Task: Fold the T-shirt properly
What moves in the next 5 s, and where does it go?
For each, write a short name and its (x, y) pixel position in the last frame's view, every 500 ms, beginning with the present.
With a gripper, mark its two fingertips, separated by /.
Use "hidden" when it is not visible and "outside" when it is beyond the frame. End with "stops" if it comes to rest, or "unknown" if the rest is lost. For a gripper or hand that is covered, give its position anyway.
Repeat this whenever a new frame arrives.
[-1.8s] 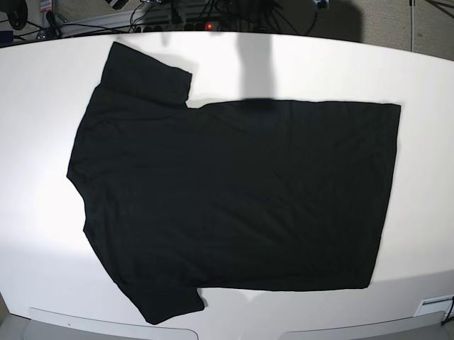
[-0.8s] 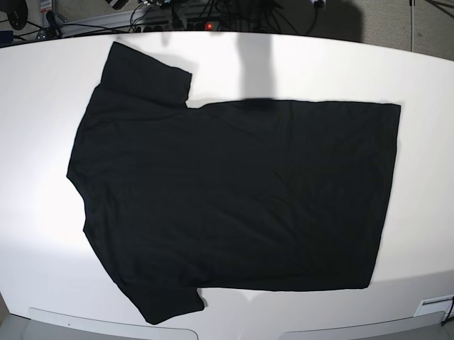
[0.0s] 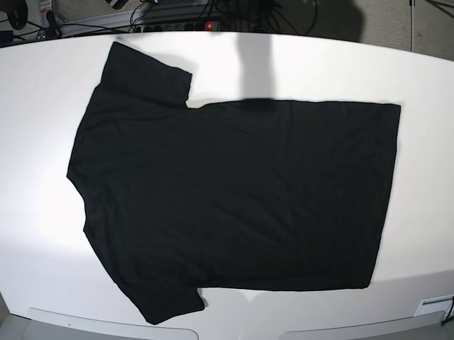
robot's left gripper: outside outside (363, 52)/(357, 42) (384, 93)/(378, 76) (375, 116)/(370, 99) (374, 116)/(371, 106) (369, 108)/(369, 107) (364, 108)/(364, 107) (361, 112)/(360, 111) stops
robot's right gripper: outside outside (89, 21)/(84, 29) (68, 51)/(62, 58) (62, 73)/(56, 79) (59, 74)/(53, 80) (77, 72)/(59, 92) (67, 81)/(57, 104) (88, 78)/(75, 100) (107, 74)/(99, 97) (129, 83)/(125, 105)

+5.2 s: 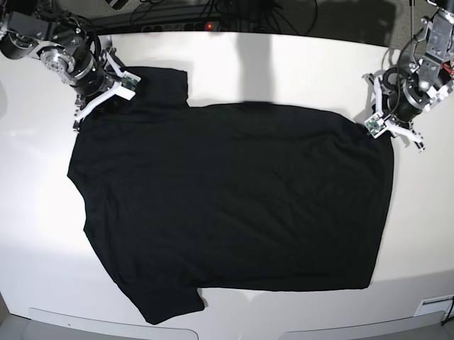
black T-shirt with sun print: (221, 193) (218, 188) (220, 159) (226, 170) (228, 190) (230, 204) (232, 205) stops
robot's left gripper: (360, 112)/(360, 111) (352, 104)/(351, 103) (382, 88)/(381, 87) (368, 121)/(367, 120) (379, 164)/(378, 164) (388, 188)/(388, 187) (370, 194)/(369, 194) (379, 200)/(366, 196) (392, 208)/(381, 205) (370, 188)/(370, 188) (358, 185)/(358, 185)
robot's right gripper: (126, 94)/(125, 98) (93, 105)/(92, 106) (90, 70)/(89, 71) (108, 118)/(107, 119) (121, 152)/(120, 153) (112, 186)/(111, 186) (128, 201)/(127, 201) (131, 196)/(122, 201) (137, 219)/(124, 227) (137, 183)/(136, 183) (133, 166)/(132, 166)

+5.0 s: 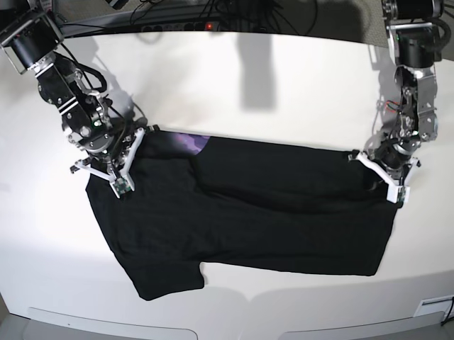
black T-shirt with sun print: (233, 206) (232, 205) (229, 161) (225, 130) (223, 121) stops
robot's left gripper: (358, 185)/(358, 185) (356, 173)/(356, 173) (362, 111)/(362, 111) (360, 75)/(360, 75) (393, 137)/(393, 137) (386, 189)/(374, 186) (390, 189)/(380, 189) (371, 183)/(368, 183) (366, 188)/(365, 188) (355, 191)/(354, 191) (355, 191)/(354, 191)
robot's right gripper: (133, 166)/(132, 166) (135, 149)/(134, 150) (126, 113)/(126, 113) (112, 80)/(112, 80) (93, 126)/(93, 127) (110, 152)/(90, 160) (110, 151)/(90, 159) (106, 174)/(86, 181) (109, 225)/(91, 227) (112, 224)/(97, 223) (135, 210)/(119, 214)

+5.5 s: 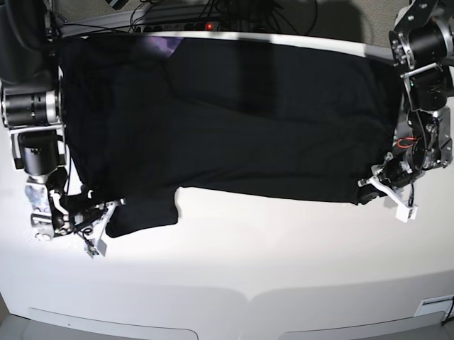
black T-shirt with sun print: (220, 123) (219, 123) (224, 113) (219, 89) (221, 82) (221, 81) (221, 81) (226, 84) (253, 91) (257, 95) (248, 94)
robot's left gripper: (355, 192)/(355, 192) (363, 195)/(362, 195) (378, 176)/(377, 175) (375, 131)/(375, 131) (377, 115)/(376, 115) (395, 119)/(377, 112) (393, 105)/(378, 101) (377, 98)/(376, 98) (411, 133)/(409, 133) (400, 142)/(398, 142) (342, 123)/(340, 122)
robot's right gripper: (116, 213)/(115, 214) (131, 213)/(130, 214) (100, 169)/(99, 169) (76, 126)/(75, 127) (87, 88)/(86, 88) (87, 103)/(75, 108) (84, 129)/(72, 134) (86, 141)/(74, 146) (120, 135)/(110, 141) (166, 137)/(154, 145) (169, 141)/(157, 148)

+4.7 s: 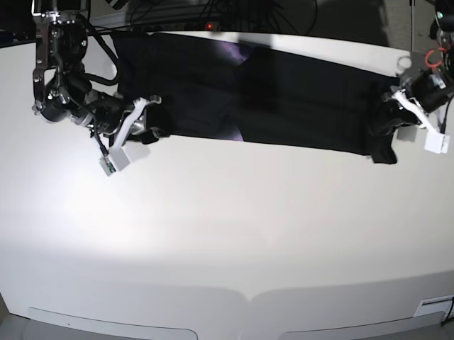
black T-shirt with sun print: (252, 95) (245, 94) (239, 93) (233, 92) (233, 92) (233, 92) (226, 94) (190, 105) (192, 124) (238, 130) (263, 127)
robot's left gripper: (372, 131)/(370, 131) (309, 110)/(306, 109) (292, 114)/(283, 109) (307, 124)/(289, 112) (329, 130)/(311, 120) (333, 125)/(315, 116) (333, 125)/(314, 116) (333, 124)/(314, 115) (321, 121)/(303, 113) (310, 124)/(292, 116) (310, 124)/(292, 116)
robot's right gripper: (170, 141)/(158, 148) (169, 141)/(157, 149) (169, 148)/(157, 156) (173, 139)/(162, 147) (126, 101)/(115, 107) (128, 91)/(108, 98) (159, 88)/(143, 92) (134, 105)/(131, 105) (131, 134)/(129, 135) (224, 141)/(222, 143) (306, 140)/(302, 143)

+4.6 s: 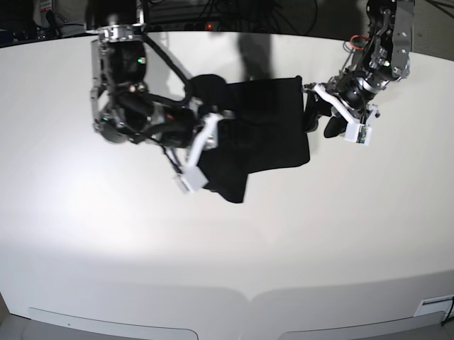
black T-shirt with sun print: (248, 130) (267, 126) (281, 121) (275, 119) (269, 127) (265, 136) (265, 144) (265, 154) (266, 162) (269, 162) (281, 159)
robot's left gripper: (310, 124)/(292, 116) (310, 124)/(292, 115) (335, 128)/(318, 119) (396, 156)/(379, 151) (327, 112)/(312, 103) (310, 90)/(295, 83) (319, 122)/(305, 118) (333, 181)/(318, 176) (323, 172)/(312, 169) (322, 120)/(312, 116) (323, 147)/(313, 145)
robot's right gripper: (246, 148)/(244, 150) (319, 133)/(305, 144) (361, 149)/(343, 166) (308, 178)/(308, 179) (257, 178)/(257, 178) (237, 212)/(236, 212) (212, 193)/(212, 194) (210, 127)/(209, 127) (190, 205)/(190, 205) (203, 202)/(202, 202) (218, 156)/(217, 156)

